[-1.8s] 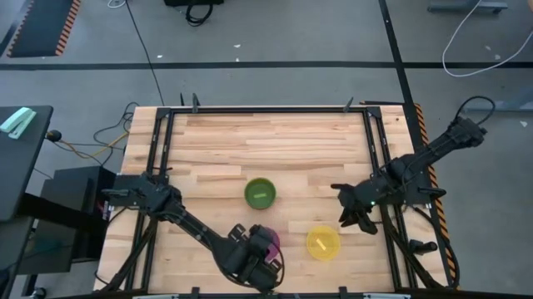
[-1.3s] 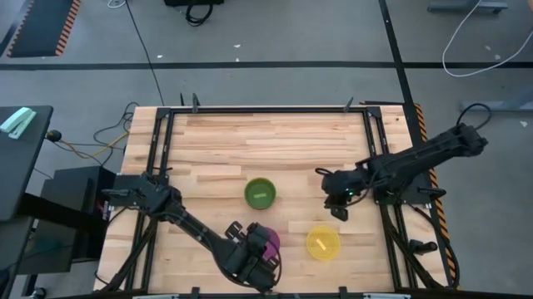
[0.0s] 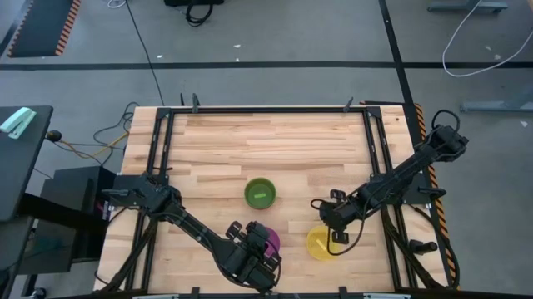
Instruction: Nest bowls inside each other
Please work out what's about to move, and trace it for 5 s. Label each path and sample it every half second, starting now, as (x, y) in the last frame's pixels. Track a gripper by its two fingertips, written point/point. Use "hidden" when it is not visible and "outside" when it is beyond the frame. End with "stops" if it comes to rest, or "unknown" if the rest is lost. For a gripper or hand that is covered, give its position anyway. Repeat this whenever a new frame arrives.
yellow bowl: (323, 243) (322, 245) (322, 245) (323, 244) (316, 233) (309, 230) (290, 213) (271, 196) (266, 191) (264, 189) (262, 187)
robot's left gripper: (263, 236)/(264, 237) (263, 237)/(264, 237) (263, 238)/(264, 238) (264, 238)/(264, 238) (262, 240)/(263, 241) (251, 245)/(253, 246) (238, 256)/(239, 256) (235, 249)/(236, 250) (228, 253)/(229, 254) stops
robot's right gripper: (326, 225)/(326, 220) (326, 234)/(325, 228) (326, 230)/(325, 225) (324, 230)/(323, 226) (316, 217)/(316, 217) (305, 212)/(305, 212) (284, 191)/(284, 191) (271, 177)/(271, 177) (269, 179)/(269, 179) (264, 182)/(264, 182) (260, 177)/(260, 177)

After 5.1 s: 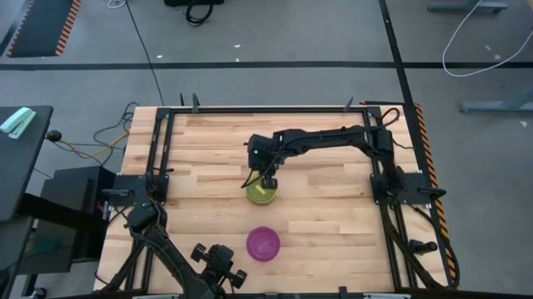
robot's left gripper: (228, 251)/(229, 251) (228, 249)/(229, 250) (229, 248)/(230, 249) (230, 246)/(231, 247) (237, 237)/(238, 238) (246, 234)/(246, 234) (251, 239)/(252, 241) (255, 231)/(255, 232) (251, 228)/(252, 229) (252, 224)/(255, 226) (255, 222)/(258, 224)
robot's right gripper: (260, 174)/(260, 174) (261, 171)/(261, 171) (261, 173)/(261, 171) (262, 172)/(262, 168) (275, 168)/(276, 164) (293, 175)/(293, 170) (326, 198)/(325, 193) (341, 205)/(340, 199) stops

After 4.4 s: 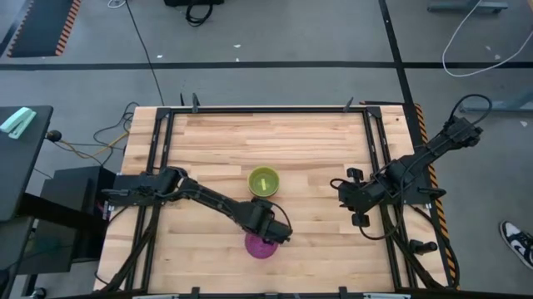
purple bowl: (261, 242) (261, 242) (261, 242) (263, 242) (269, 236) (271, 231) (273, 204) (271, 181) (267, 175) (264, 179) (269, 179)
robot's left gripper: (252, 223)/(255, 225) (254, 222)/(258, 225) (256, 225)/(259, 227) (254, 226)/(257, 228) (256, 225)/(257, 226) (259, 223)/(259, 223) (260, 192)/(260, 192) (256, 170)/(256, 170) (254, 167)/(254, 168) (250, 170)/(251, 170) (256, 171)/(256, 171)
robot's right gripper: (341, 206)/(341, 201) (341, 206)/(341, 201) (343, 209)/(342, 203) (343, 210)/(343, 205) (343, 210)/(343, 205) (343, 209)/(342, 203) (343, 208)/(342, 203) (347, 212)/(346, 206) (351, 216)/(350, 211) stops

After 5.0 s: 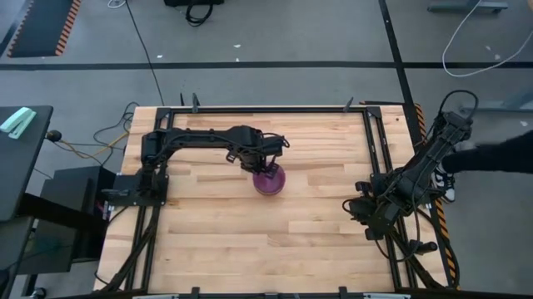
robot's left gripper: (256, 171)/(256, 171) (256, 175)/(256, 175) (259, 174)/(262, 175) (264, 169)/(266, 171) (275, 166)/(277, 168) (292, 168)/(292, 169) (296, 162)/(296, 163) (292, 146)/(292, 148) (288, 132)/(289, 133) (266, 121)/(266, 122) (238, 124)/(239, 124)
robot's right gripper: (352, 219)/(351, 213) (352, 219)/(351, 214) (351, 219)/(350, 213) (351, 219)/(350, 214) (355, 222)/(353, 216) (374, 219)/(369, 213) (404, 219)/(397, 214) (419, 199)/(411, 194) (415, 187)/(408, 182) (408, 188)/(401, 182) (407, 189)/(400, 183)

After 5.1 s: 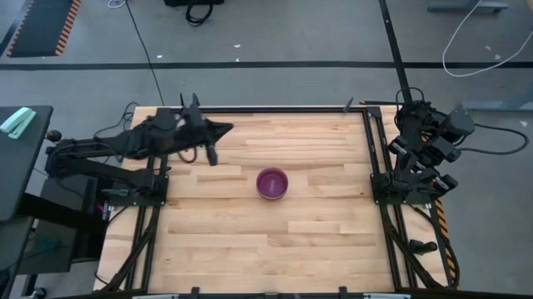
robot's left gripper: (235, 125)/(235, 125) (219, 131)/(219, 132) (219, 140)/(220, 141) (212, 147)/(212, 148) (207, 145)/(208, 147) (187, 144)/(187, 145) (176, 144)/(177, 146) (170, 143)/(171, 145) (173, 145)/(173, 147) (179, 146)/(179, 147) (184, 148)/(184, 148)
robot's right gripper: (406, 188)/(400, 183) (405, 195)/(399, 189) (431, 209)/(424, 204) (435, 210)/(428, 205) (434, 203)/(427, 198) (423, 201)/(417, 195) (423, 196)/(417, 190) (425, 188)/(419, 181) (418, 203)/(413, 197) (411, 216)/(405, 210) (409, 218)/(403, 213)

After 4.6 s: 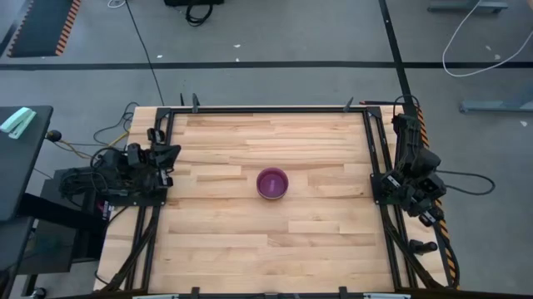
robot's left gripper: (180, 146)/(180, 147) (186, 148)/(186, 150) (189, 147)/(189, 147) (202, 153)/(202, 154) (205, 156)/(205, 157) (206, 166)/(206, 167) (207, 171)/(207, 172) stops
robot's right gripper: (410, 217)/(405, 211) (408, 220)/(402, 214) (401, 219)/(396, 214) (380, 220)/(375, 215) (385, 233)/(380, 228) (402, 245)/(396, 242) (398, 247)/(392, 244) stops

